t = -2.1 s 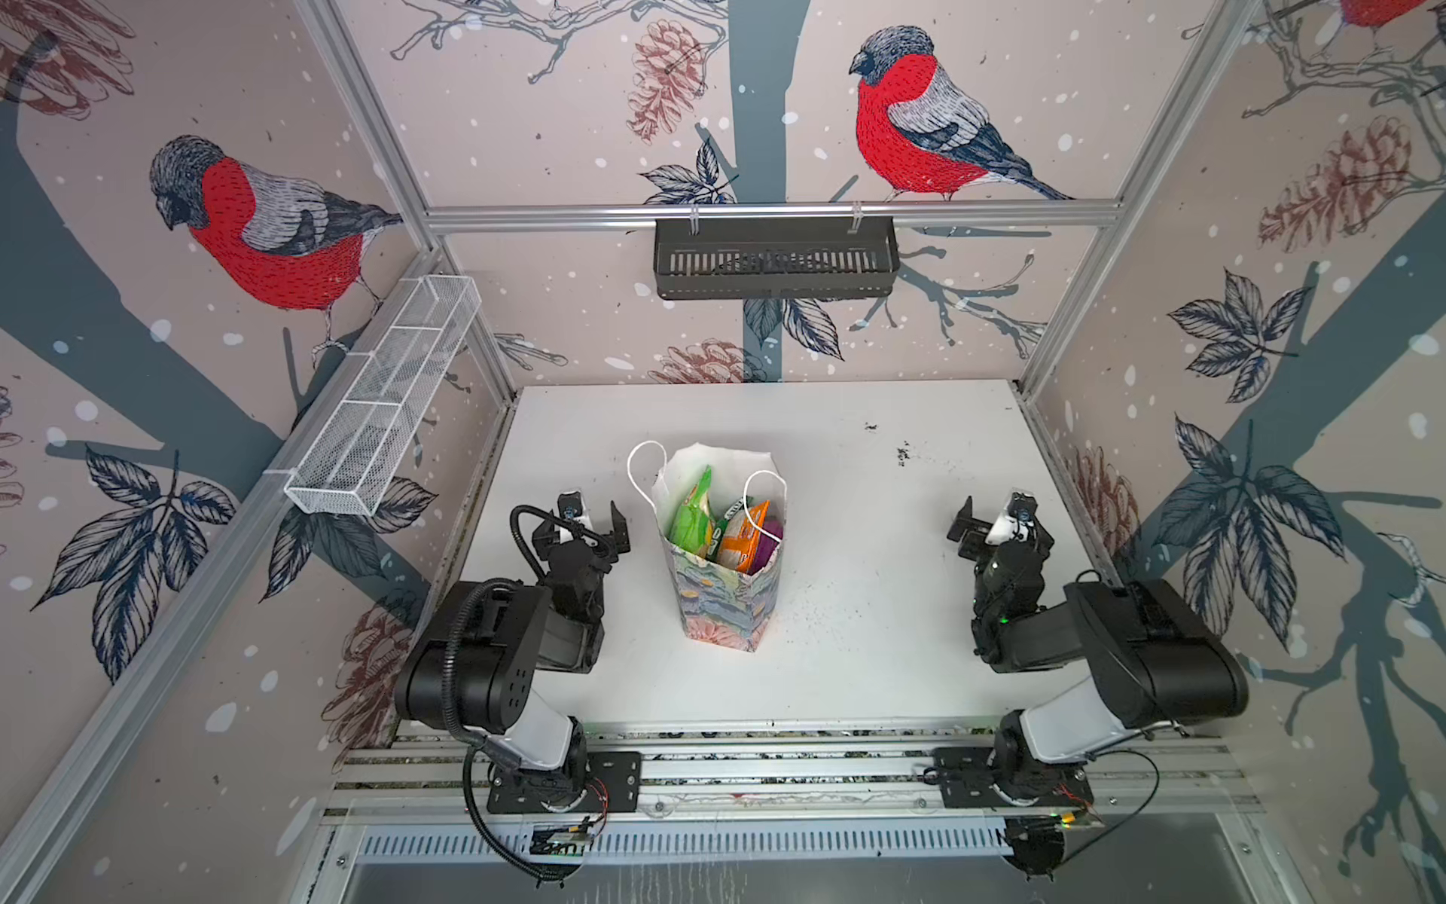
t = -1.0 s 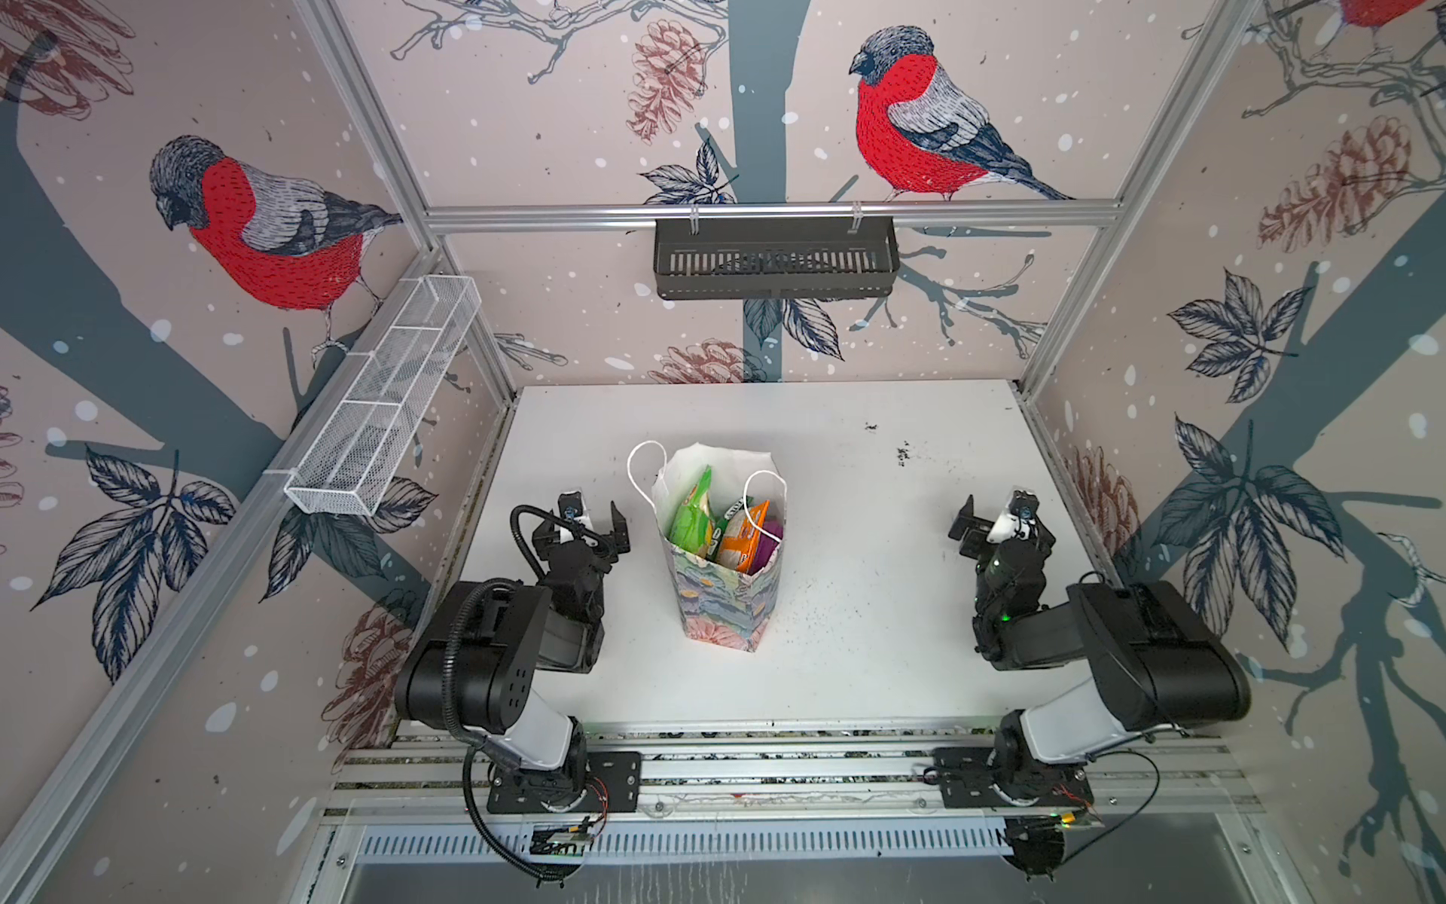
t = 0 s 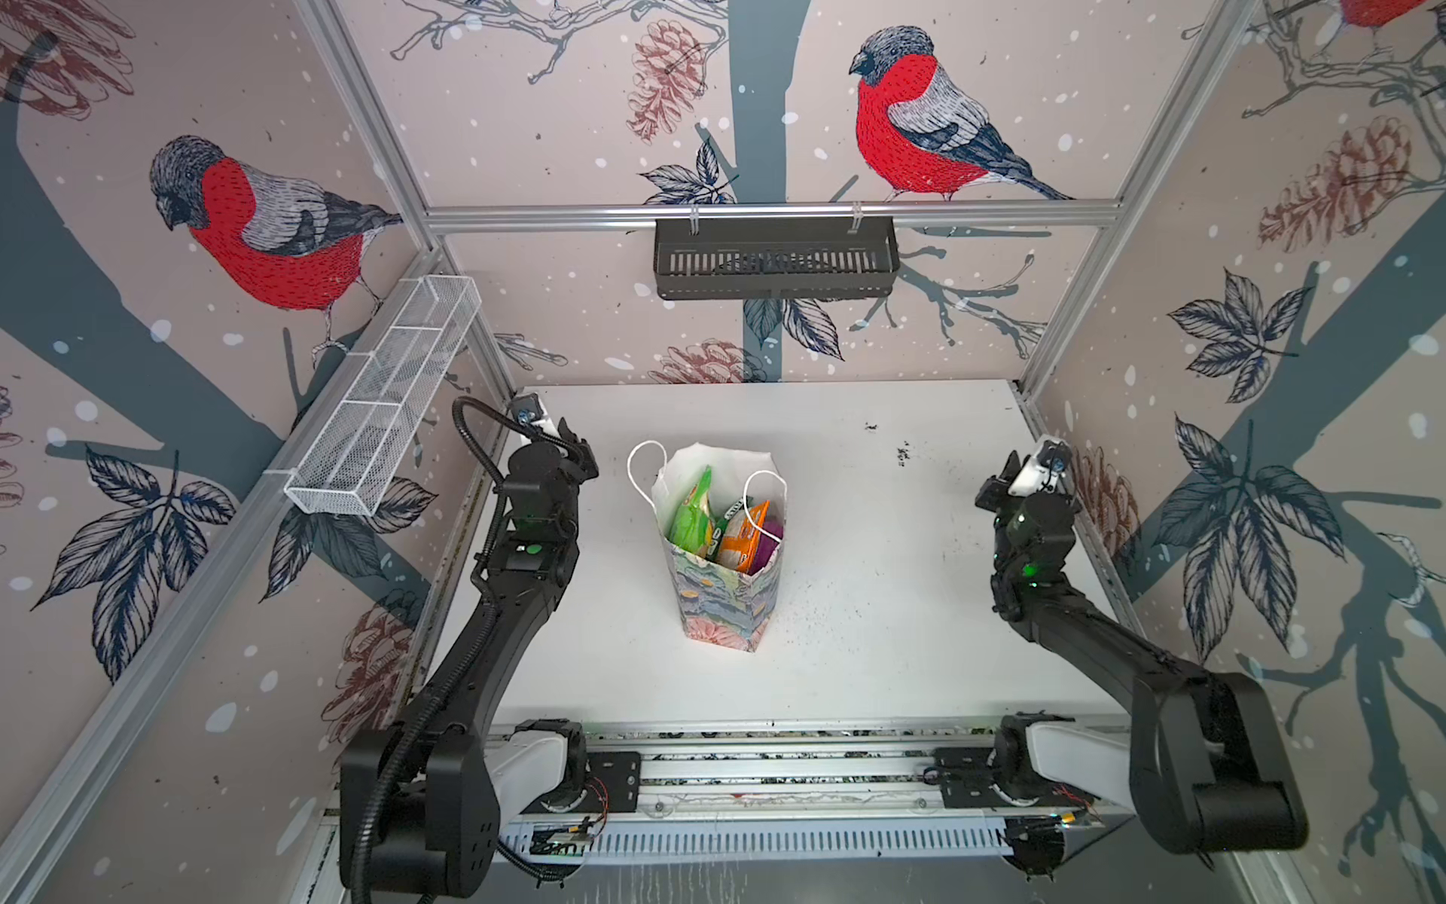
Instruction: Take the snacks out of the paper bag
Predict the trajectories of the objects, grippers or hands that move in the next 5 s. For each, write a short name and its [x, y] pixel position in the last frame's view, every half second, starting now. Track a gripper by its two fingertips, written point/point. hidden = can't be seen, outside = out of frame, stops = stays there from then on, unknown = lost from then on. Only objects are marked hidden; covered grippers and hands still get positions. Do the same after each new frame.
green chips bag: [694, 522] [694, 522] [694, 522] [694, 522] [694, 522] [694, 522] [694, 522] [694, 522] [700, 523] [716, 527] [726, 527]
robot's left gripper: [548, 424]/[562, 420] [534, 351]/[552, 346] [577, 425]/[592, 420] [600, 420]/[621, 414] [613, 450]/[636, 448] [619, 504]/[643, 501] [639, 508]/[660, 504] [655, 505]/[668, 504] [671, 505]/[672, 505] [690, 502]/[691, 502] [713, 497]/[715, 497]
robot's right gripper: [1014, 454]/[1026, 457] [1003, 325]/[1013, 327] [856, 344]/[864, 343] [747, 363]/[754, 361] [697, 439]/[706, 436] [714, 464]/[724, 461] [736, 481]/[745, 477] [751, 488]/[762, 483] [701, 500]/[722, 490] [721, 515]/[745, 508] [729, 503]/[751, 501]

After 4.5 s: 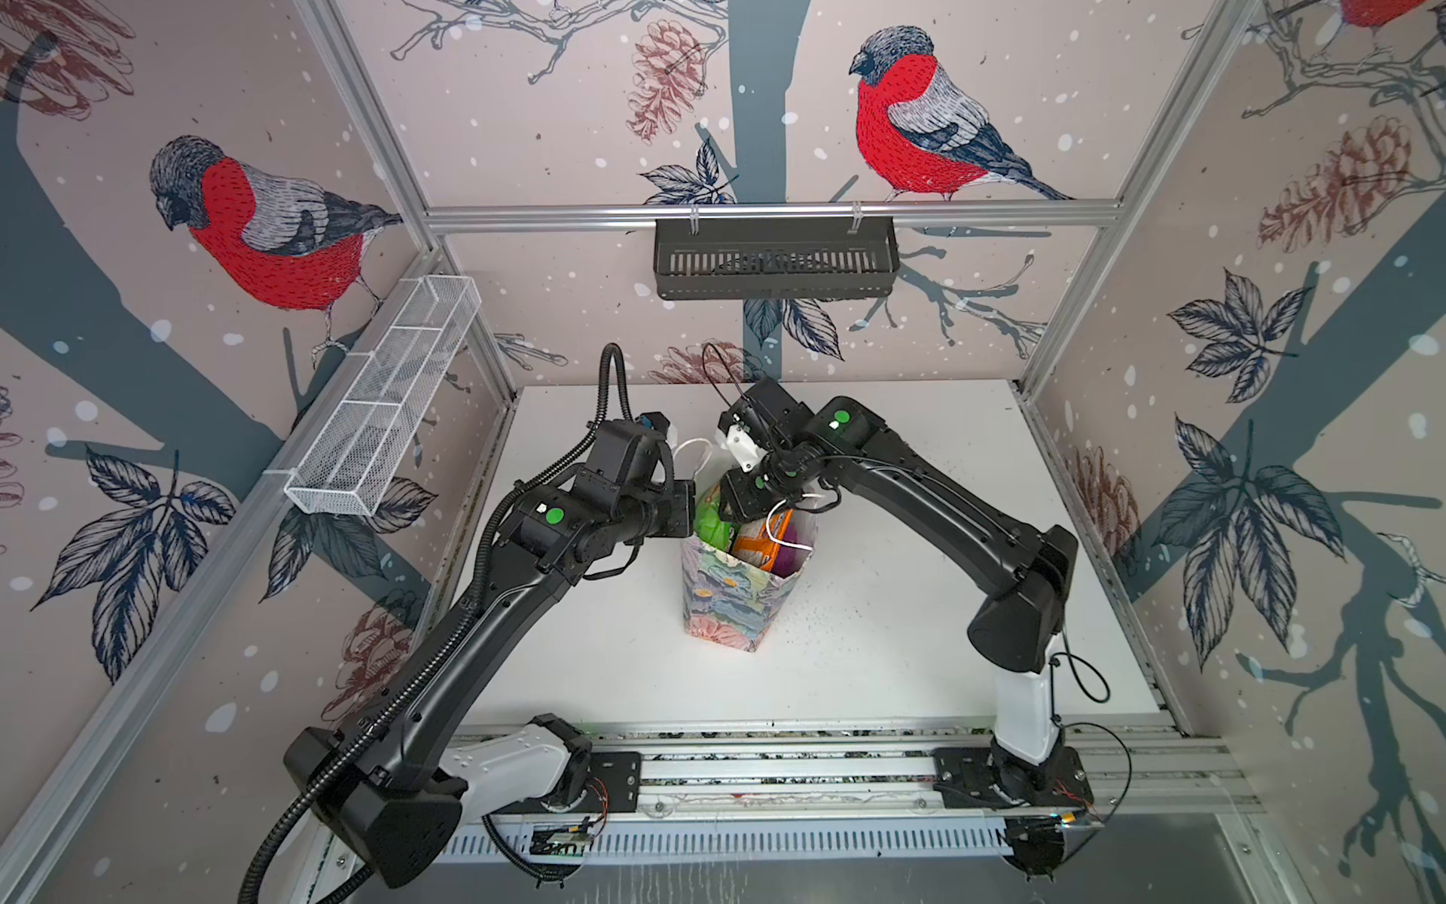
green chips bag: [716, 527] [726, 527] [736, 527] [740, 527] [741, 527] [738, 523] [734, 516] [729, 502] [728, 491] [739, 473] [770, 447]
orange candy packet: [761, 540] [769, 540] [777, 540] [780, 540] [782, 540] [776, 540] [767, 540] [758, 541] [738, 545] stops
robot's left gripper: [690, 502]/[691, 502] [713, 497]/[715, 497] [721, 494]/[722, 494] [725, 495]/[727, 495] [727, 493]/[728, 493] [725, 493]/[726, 493] [714, 494]/[715, 494] [705, 494]/[706, 494] [697, 494]/[698, 494] stops
robot's right gripper: [721, 515]/[745, 508] [729, 503]/[751, 501] [736, 493]/[759, 494] [736, 493]/[758, 494] [740, 496]/[743, 496] [740, 484]/[740, 484] [736, 476]/[737, 476] [738, 455]/[739, 455] [741, 434]/[741, 434] [752, 414]/[752, 415] [804, 384]/[804, 384]

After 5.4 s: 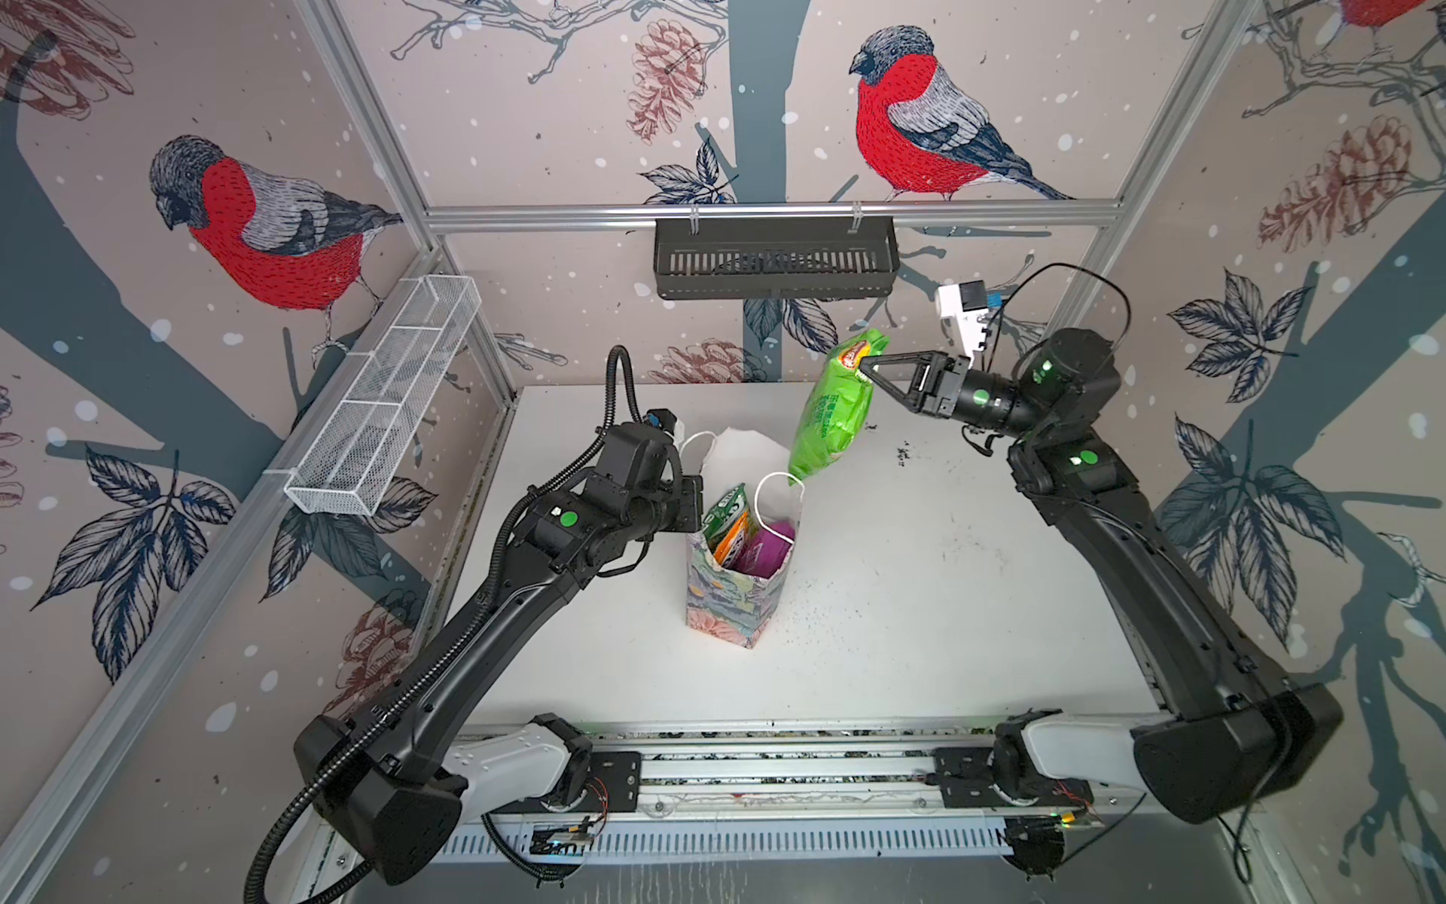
floral paper bag: [741, 540] [741, 540] [741, 538] [743, 536] [743, 536] [743, 536] [743, 536] [744, 536] [754, 536] [775, 541] [780, 550]
green chips bag: [834, 407] [913, 383] [920, 446] [925, 481] [916, 508] [905, 521] [897, 525] [879, 518] stops
orange candy packet: [732, 542] [734, 540] [735, 538] [738, 536] [739, 536] [739, 536] [739, 536] [739, 535] [749, 534] [766, 538] [773, 545]
robot's left gripper: [696, 493]/[697, 493] [696, 492]/[697, 492] [699, 487]/[700, 487] [702, 484]/[703, 484] [703, 482]/[705, 482] [703, 482]/[705, 482] [705, 481]/[707, 481] [710, 481]/[711, 481] [720, 479]/[722, 480] [754, 492]/[755, 492] [766, 506]/[768, 506]
robot's right gripper: [862, 362]/[862, 362] [947, 323]/[947, 323] [941, 410]/[941, 410] [941, 436]/[942, 436] [919, 453]/[920, 453] [902, 459]/[903, 459] [887, 459]/[894, 460] [878, 452]/[890, 454] [855, 399]/[867, 399] [800, 443]/[809, 440] [810, 533]/[823, 530]

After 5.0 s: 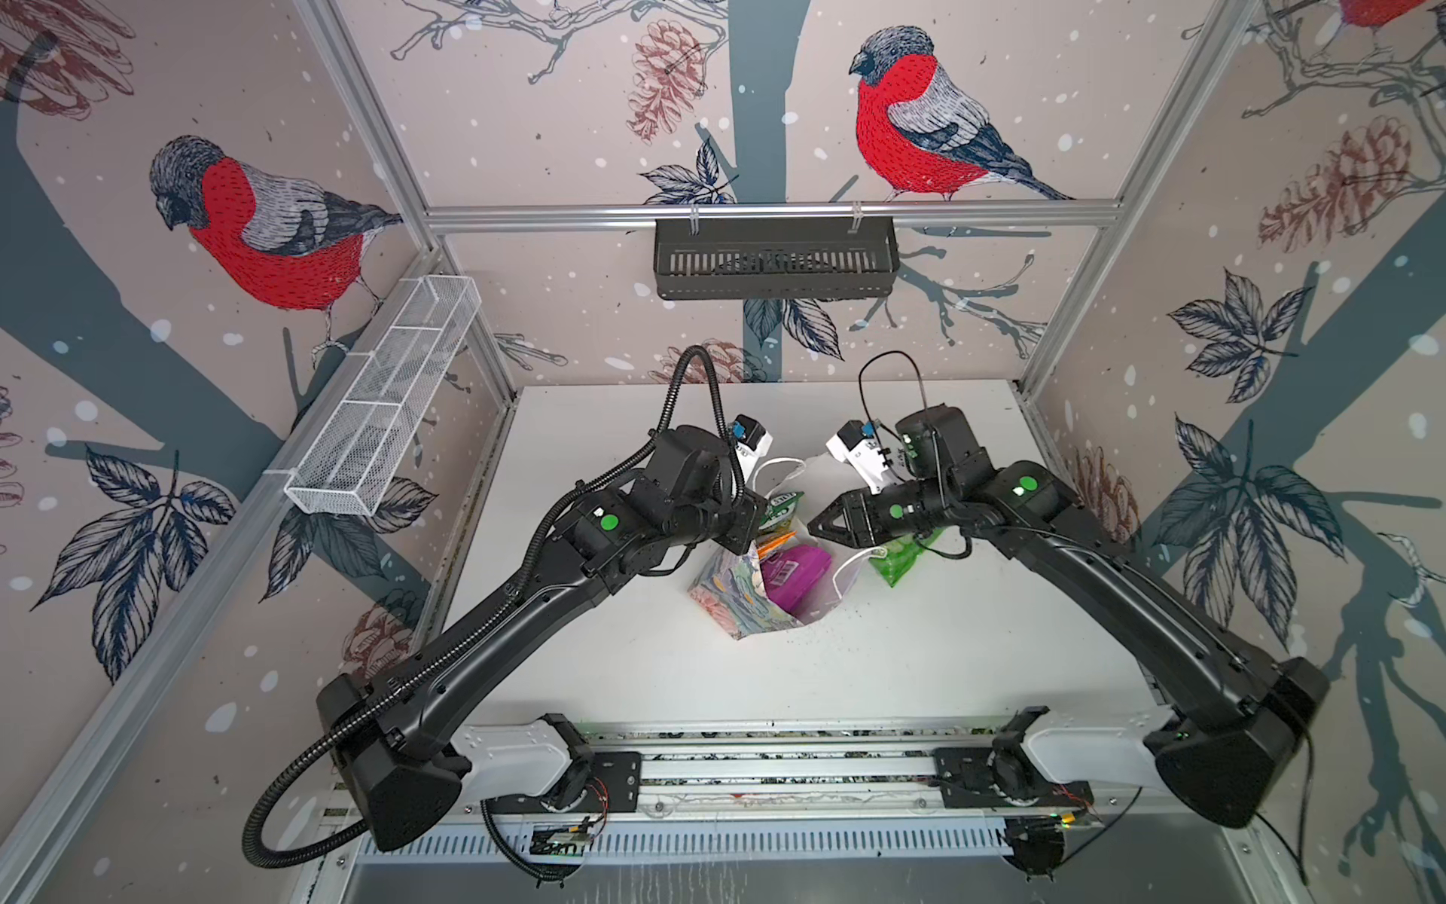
floral paper bag: [780, 549] [786, 558] [791, 567] [793, 570] [795, 572] [794, 575] [791, 579] [786, 573] [780, 567] stops
orange candy packet: [773, 545] [778, 551] [786, 556] [789, 558] [791, 560] [790, 561] [789, 563] [788, 551] [787, 536] [794, 513] [811, 477]
robot's left gripper: [766, 504]/[767, 505] [779, 513]/[780, 514] [788, 517]/[789, 518] [793, 522]/[794, 523] [794, 525]/[795, 526] [793, 528]/[795, 528] [786, 529]/[787, 530] [781, 519]/[782, 520] [770, 514]/[771, 515] [765, 512]/[767, 513] [755, 508]/[756, 509]
robot's right gripper: [810, 528]/[822, 525] [810, 547]/[827, 547] [806, 558]/[823, 559] [800, 554]/[817, 557] [802, 556]/[822, 559] [789, 551]/[808, 553] [798, 556]/[798, 556] [789, 529]/[790, 529] [800, 504]/[801, 504] [808, 476]/[808, 476] [835, 431]/[835, 431]

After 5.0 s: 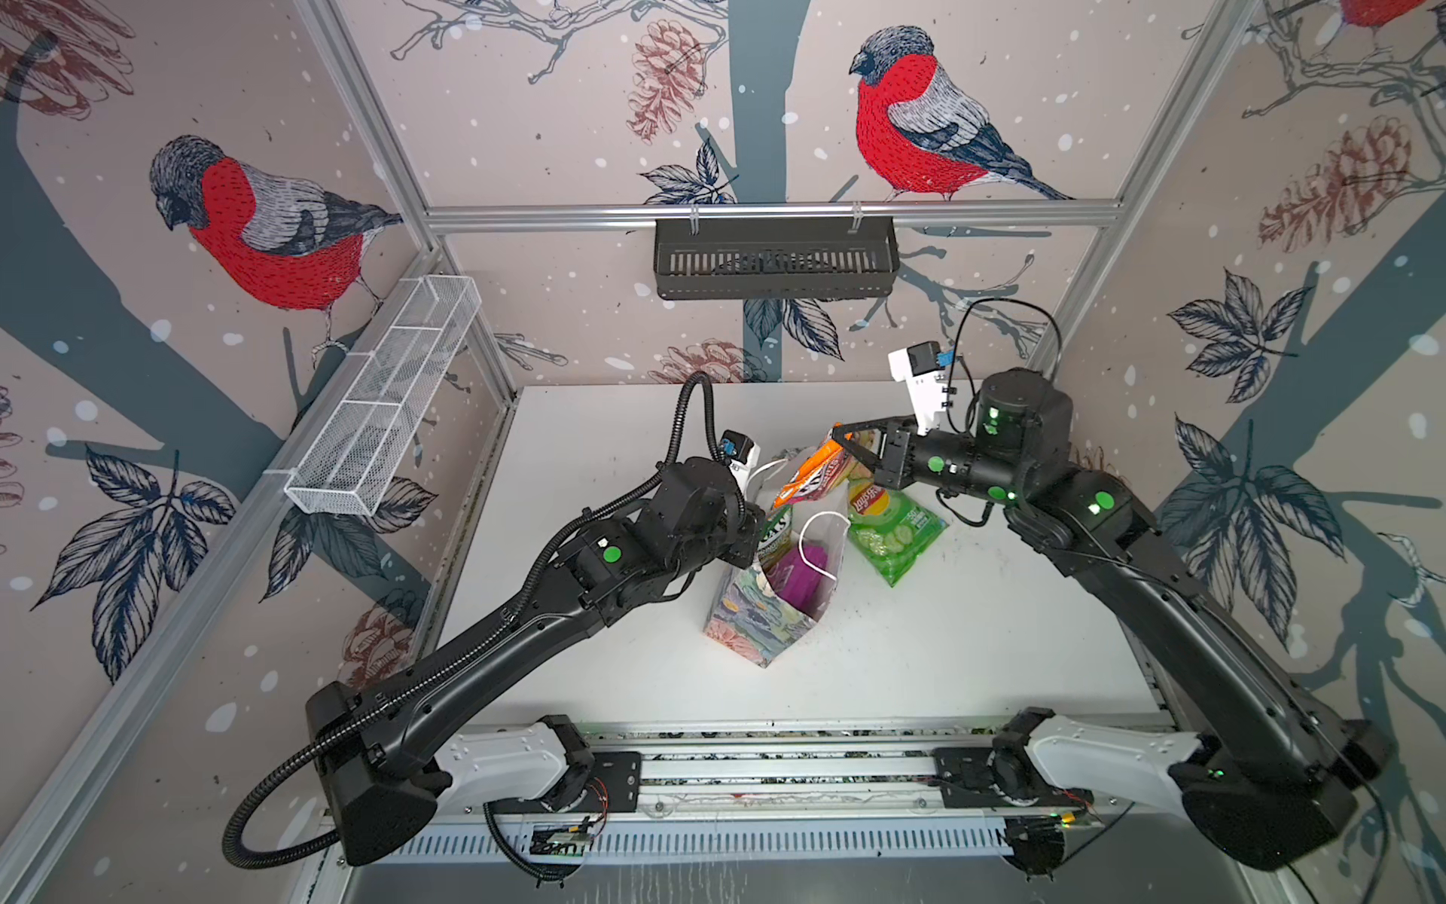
orange candy packet: [811, 477] [887, 416] [937, 418] [970, 463] [974, 486] [985, 508] stops
robot's left gripper: [755, 508]/[756, 509] [745, 503]/[746, 503] [744, 497]/[745, 498] [733, 489]/[735, 489] [733, 485]/[734, 485] [731, 483]/[733, 483] [732, 483]/[733, 483] [742, 478]/[743, 479] [763, 487]/[765, 488] [786, 506]/[788, 507] [791, 514]/[792, 515]
robot's right gripper: [835, 431]/[835, 431] [907, 365]/[908, 365] [974, 372]/[974, 372] [1000, 448]/[1001, 448] [983, 460]/[984, 460] [961, 455]/[975, 458] [924, 419]/[941, 422] [871, 446]/[886, 440] [860, 500]/[880, 488] [854, 520]/[859, 515] [817, 555]/[818, 553]

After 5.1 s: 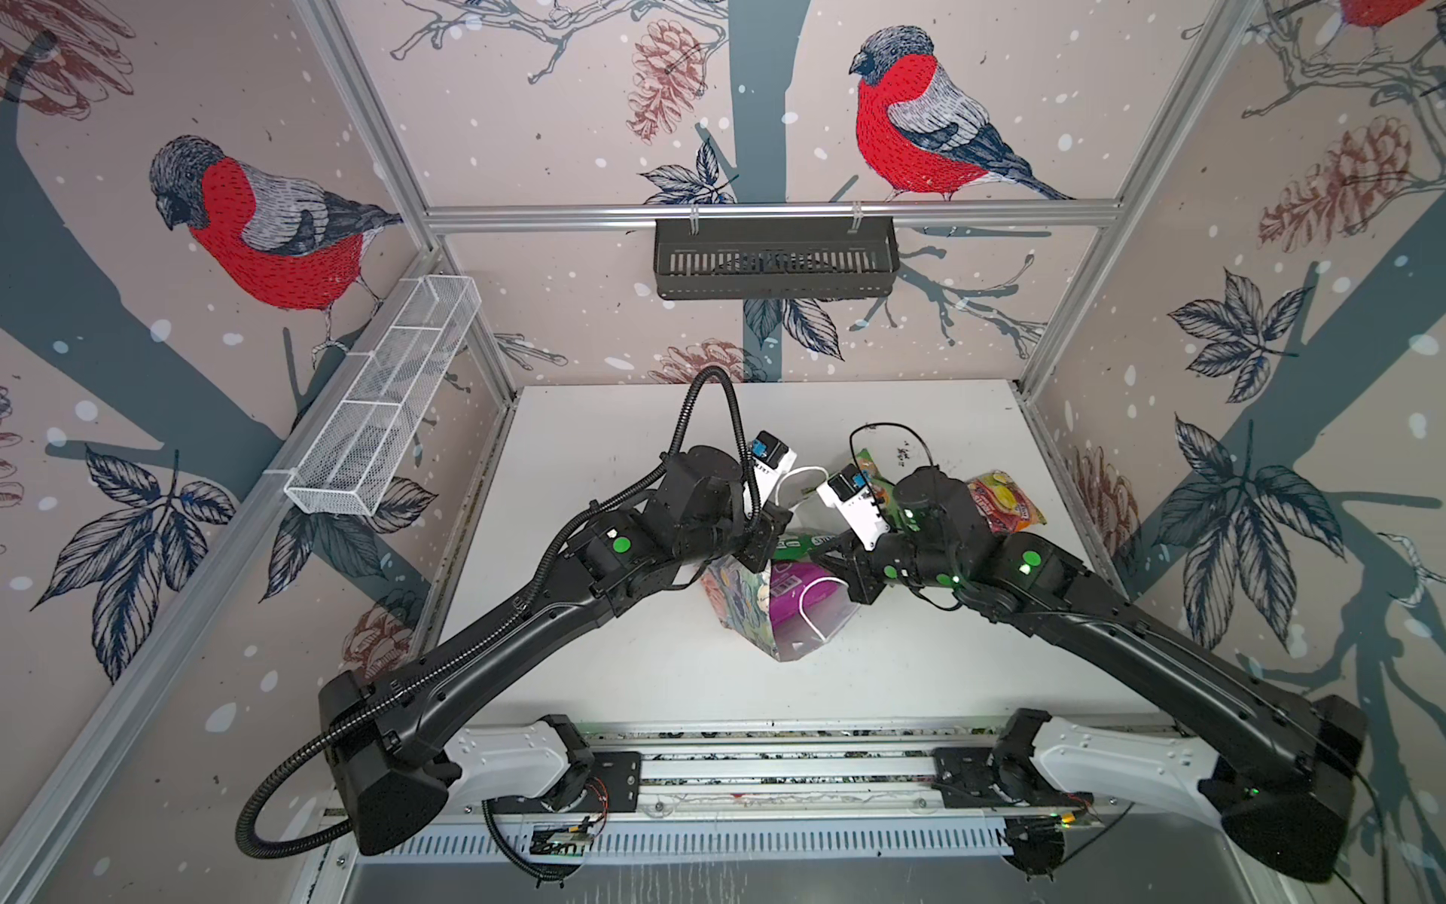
robot's left gripper: [790, 515]/[791, 516] [783, 510]/[784, 511] [780, 509]/[781, 510] [777, 510]/[778, 511] [771, 505]/[772, 506] [763, 498]/[764, 499] [756, 493]/[757, 494] [764, 493]/[765, 494] [767, 497]/[768, 498] [755, 494]/[757, 495] [744, 487]/[745, 487]
robot's right gripper: [812, 556]/[813, 554] [814, 591]/[815, 590] [807, 587]/[812, 580] [795, 591]/[806, 572] [782, 576]/[795, 557] [775, 566]/[788, 545] [776, 551]/[776, 550] [783, 542]/[783, 541] [773, 539]/[784, 523] [774, 574]/[783, 555] [784, 568]/[794, 548]

